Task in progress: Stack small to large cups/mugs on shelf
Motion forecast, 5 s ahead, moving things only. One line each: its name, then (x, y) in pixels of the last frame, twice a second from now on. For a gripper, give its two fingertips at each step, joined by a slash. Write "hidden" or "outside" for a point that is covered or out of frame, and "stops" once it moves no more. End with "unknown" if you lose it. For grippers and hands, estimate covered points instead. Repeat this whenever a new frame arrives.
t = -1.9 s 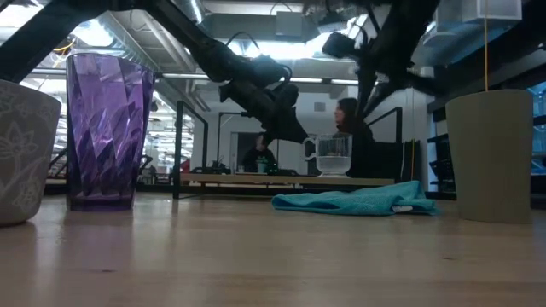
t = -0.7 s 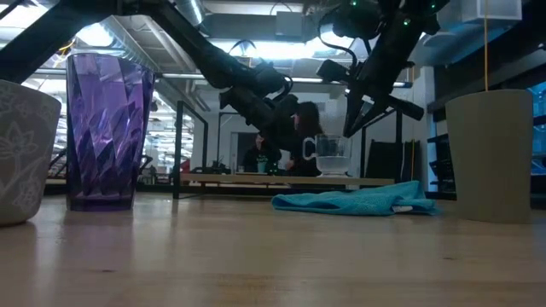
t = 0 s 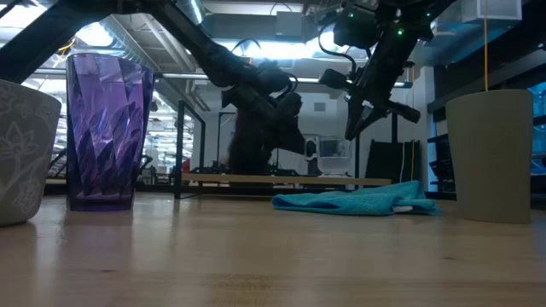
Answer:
robot's right gripper: (347, 139)/(348, 140) (338, 132)/(340, 133) (340, 131)/(341, 131) (381, 111)/(382, 111) (352, 108)/(352, 108) (357, 114)/(357, 115) (354, 117)/(354, 117) (354, 120)/(354, 121) (357, 137)/(357, 138) (355, 140)/(356, 140) (352, 141)/(352, 141)

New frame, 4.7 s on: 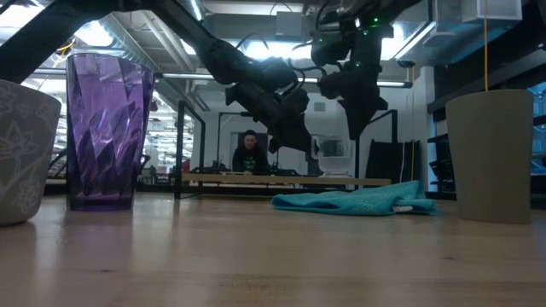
robot's left gripper: (317, 151)/(317, 151) (317, 151)/(317, 151) (321, 148)/(322, 147) (324, 144)/(324, 144) (327, 140)/(327, 140) (327, 151)/(328, 150) (321, 123)/(321, 122) (300, 125)/(301, 125) (294, 122)/(294, 121) (281, 128)/(281, 127) (270, 127)/(270, 126)
robot's right gripper: (353, 140)/(354, 140) (354, 141)/(354, 141) (350, 141)/(351, 141) (351, 142)/(352, 142) (351, 141)/(352, 142) (351, 141)/(352, 141) (352, 141)/(352, 141) (347, 140)/(348, 140) (336, 129)/(337, 130) (352, 120)/(353, 120) (353, 136)/(354, 136)

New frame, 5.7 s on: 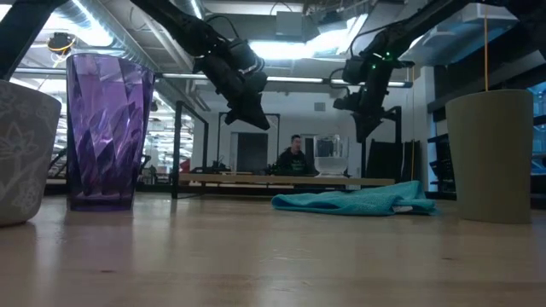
robot's left gripper: (268, 128)/(268, 128) (279, 122)/(279, 121) (300, 130)/(300, 129) (311, 138)/(311, 137) (316, 139)/(316, 138) (315, 141)/(315, 141) (321, 134)/(321, 134) (301, 148)/(301, 148) (285, 92)/(285, 92) (257, 57)/(258, 56) (253, 44)/(253, 44)
robot's right gripper: (358, 142)/(359, 142) (339, 125)/(340, 125) (340, 100)/(340, 101) (336, 100)/(337, 100) (335, 99)/(335, 99) (330, 97)/(331, 97) (329, 97)/(330, 97) (320, 93)/(321, 93) (303, 80)/(303, 81) stops

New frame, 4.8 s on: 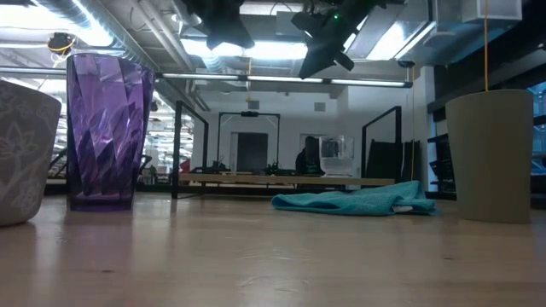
robot's left gripper: (253, 47)/(253, 46) (253, 43)/(254, 43) (253, 45)/(254, 44) (253, 44)/(254, 43) (239, 36)/(239, 35) (205, 36)/(205, 35) (147, 22)/(147, 21) (75, 21)/(75, 19) outside outside outside
robot's right gripper: (300, 78)/(300, 78) (299, 77)/(300, 78) (299, 78)/(300, 78) (299, 78)/(300, 78) (299, 78)/(300, 78) (299, 78)/(300, 78) (299, 78)/(300, 78) (292, 70)/(292, 70) stops

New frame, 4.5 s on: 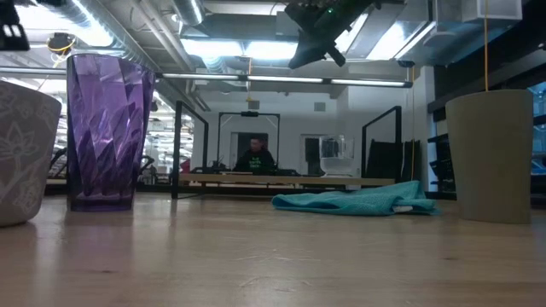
grey floral mug: (19, 152) (19, 152) (19, 152) (19, 152) (19, 152) (12, 148) (5, 107) (7, 38) (43, 10) (116, 13) (182, 41)
robot's left gripper: outside outside outside outside outside outside outside outside outside outside (184, 39)/(184, 38)
robot's right gripper: (290, 67)/(290, 68) (292, 71)/(293, 71) (294, 72)/(294, 72) (296, 74)/(297, 75) (300, 78)/(301, 79) (300, 78)/(301, 79) (300, 78)/(301, 78) (299, 78)/(300, 78) (300, 78)/(300, 78) (301, 79)/(302, 80) (290, 68)/(290, 68)

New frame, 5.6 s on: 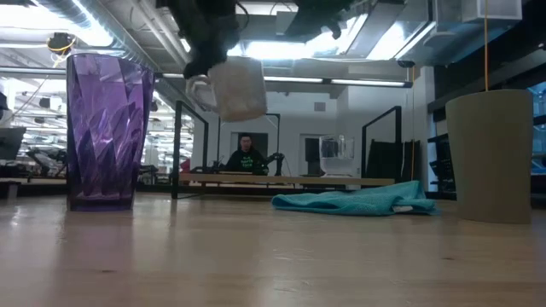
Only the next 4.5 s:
grey floral mug: (235, 89) (247, 125) (247, 133) (247, 140) (245, 145) (241, 149) stops
robot's left gripper: (230, 88)/(230, 88) (242, 118)/(243, 118) (241, 133)/(242, 132) (244, 132)/(245, 131) (244, 132)/(245, 131) (238, 139)/(239, 139) (239, 139)/(240, 138) (239, 130)/(242, 127) (209, 124)/(210, 123) (212, 133)/(212, 133)
robot's right gripper: (286, 36)/(286, 36) (288, 40)/(288, 41) (289, 53)/(289, 53) (287, 63)/(288, 63) stops

